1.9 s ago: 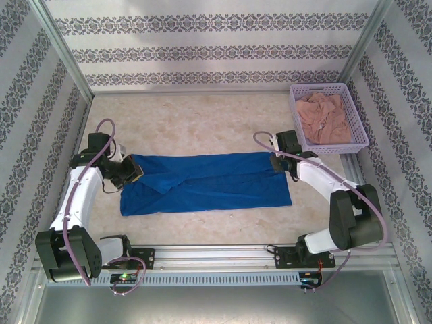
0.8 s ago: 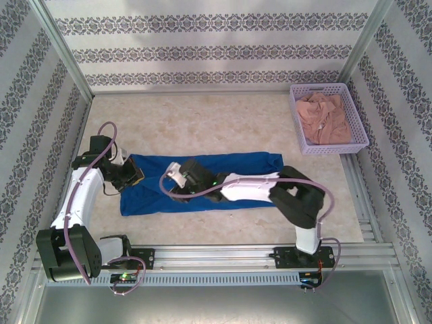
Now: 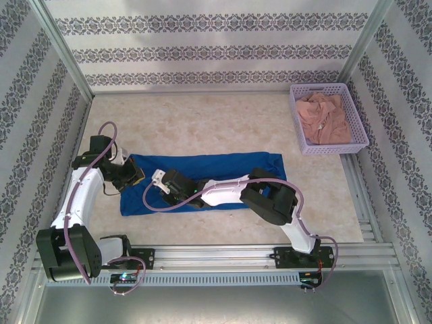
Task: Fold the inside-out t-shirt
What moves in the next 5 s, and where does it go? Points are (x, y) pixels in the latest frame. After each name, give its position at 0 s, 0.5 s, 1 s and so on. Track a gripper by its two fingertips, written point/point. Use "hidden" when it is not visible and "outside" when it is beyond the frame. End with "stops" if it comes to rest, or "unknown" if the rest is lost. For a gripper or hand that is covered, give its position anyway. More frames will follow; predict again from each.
robot's left gripper: (143, 178)/(143, 178) (143, 178)/(143, 178) (143, 187)/(143, 187) (134, 195)/(142, 189) (130, 174)/(140, 166) (136, 160)/(139, 158) (134, 154)/(138, 151) (136, 152)/(137, 151) (133, 150)/(134, 149) (125, 147)/(135, 140) (124, 162)/(142, 150)
robot's right gripper: (164, 189)/(165, 188) (168, 188)/(168, 187) (172, 193)/(172, 192) (180, 201)/(182, 196) (166, 198)/(171, 191) (169, 192)/(175, 187) (184, 171)/(190, 168) (214, 162)/(219, 162) (218, 161)/(223, 161) (218, 160)/(225, 159) (220, 159)/(232, 155)

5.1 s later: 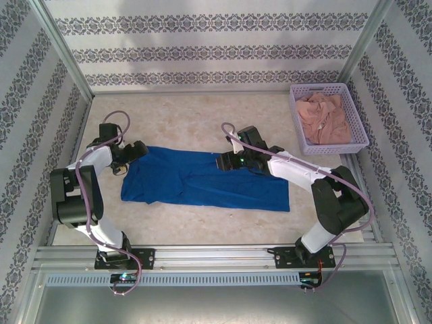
blue t-shirt: (202, 179) (202, 179) (204, 179) (207, 180) (201, 179) (184, 174) (183, 173) (193, 173) (205, 174) stops
robot's left gripper: (125, 164)/(143, 153) (130, 168)/(147, 159) (141, 170)/(152, 164) (152, 171)/(155, 170) (147, 167)/(147, 167) (125, 161)/(125, 161) (125, 151)/(125, 151) (160, 149)/(160, 149) (185, 154)/(185, 154) (191, 156)/(191, 156) (194, 157)/(194, 157)
robot's right gripper: (220, 162)/(232, 158) (219, 161)/(230, 158) (217, 161)/(229, 158) (217, 161)/(229, 159) (218, 162)/(229, 160) (223, 161)/(234, 159) (230, 160)/(242, 159) (242, 157)/(255, 156) (241, 162)/(253, 162) (243, 158)/(253, 158) (244, 158)/(254, 158)

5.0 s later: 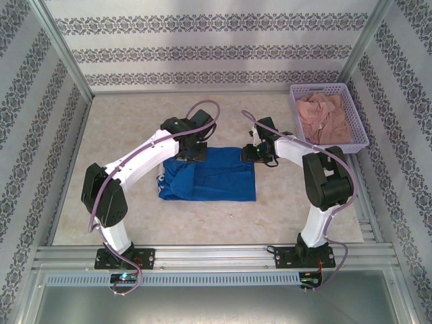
blue t-shirt: (207, 174) (210, 175) (214, 175) (218, 176) (221, 176) (222, 176) (222, 176) (222, 176) (224, 176) stops
robot's left gripper: (194, 157)/(194, 157) (200, 158)/(200, 158) (209, 160)/(210, 160) (217, 160)/(217, 160) (242, 164)/(255, 160) (237, 160)/(255, 159) (203, 169)/(221, 168) (219, 171)/(221, 171) (242, 177)/(242, 177) (255, 177)/(267, 184) (195, 158)/(209, 158)
robot's right gripper: (244, 158)/(254, 159) (242, 158)/(252, 159) (242, 158)/(252, 160) (244, 160)/(254, 161) (259, 153)/(269, 158) (273, 153)/(284, 159) (231, 153)/(242, 153) (231, 147)/(233, 146) (243, 139)/(244, 139) (257, 144)/(267, 146) (244, 148)/(254, 150)

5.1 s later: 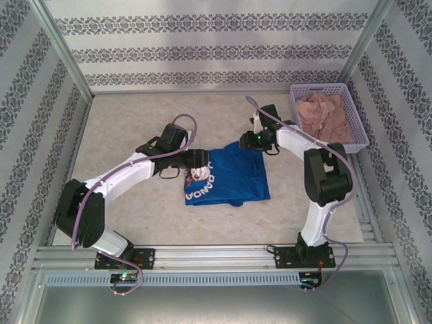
robot's left gripper: (190, 160)/(205, 160) (177, 168)/(193, 166) (178, 164)/(194, 162) (184, 156)/(200, 155) (187, 156)/(202, 155) (191, 160)/(206, 159) (197, 156)/(213, 158) (201, 154)/(216, 156) (185, 180)/(200, 178) (190, 181)/(201, 179) (196, 176)/(201, 176)
robot's right gripper: (242, 145)/(252, 146) (249, 145)/(250, 144) (258, 141)/(264, 141) (259, 163)/(269, 164) (260, 182)/(264, 183) (266, 180)/(267, 180) (272, 184)/(278, 184) (253, 181)/(261, 182) (249, 158)/(256, 159) (238, 159)/(246, 157) (246, 188)/(250, 189)

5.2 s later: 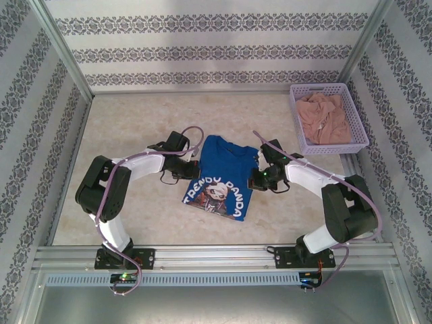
robot's left gripper: (198, 176)/(198, 176) (189, 182)/(195, 182) (187, 194)/(196, 193) (196, 195)/(197, 195) (192, 201)/(192, 201) (194, 173)/(203, 173) (199, 175)/(207, 174) (191, 152)/(204, 150) (196, 151)/(208, 149) (201, 152)/(207, 151) (205, 153)/(205, 153)
robot's right gripper: (250, 187)/(250, 187) (254, 182)/(258, 183) (250, 196)/(257, 198) (252, 196)/(254, 196) (255, 196)/(257, 196) (248, 166)/(255, 167) (246, 164)/(251, 166) (248, 148)/(259, 150) (245, 149)/(257, 151) (243, 149)/(252, 151) (240, 149)/(240, 149)

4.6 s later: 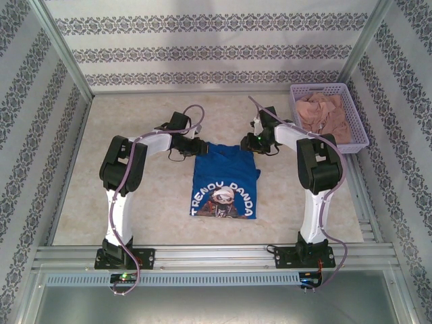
blue t-shirt: (224, 181) (222, 167) (218, 138) (217, 131) (220, 172) (216, 165) (217, 161) (211, 158) (178, 145) (145, 132) (135, 129)
robot's left gripper: (202, 153)/(207, 152) (203, 152)/(204, 152) (194, 97)/(194, 97) (193, 127)/(193, 127) (198, 166)/(198, 166) (189, 159)/(190, 159) (180, 155)/(194, 153) (189, 162)/(199, 159) (177, 147)/(178, 147) (123, 130)/(124, 130) (111, 124)/(116, 124)
robot's right gripper: (242, 149)/(250, 151) (240, 146)/(240, 146) (236, 86)/(236, 86) (240, 121)/(240, 121) (242, 158)/(243, 158) (233, 145)/(234, 145) (239, 139)/(249, 140) (237, 147)/(248, 148) (238, 142)/(249, 142) (238, 144)/(249, 144) (237, 146)/(248, 146)

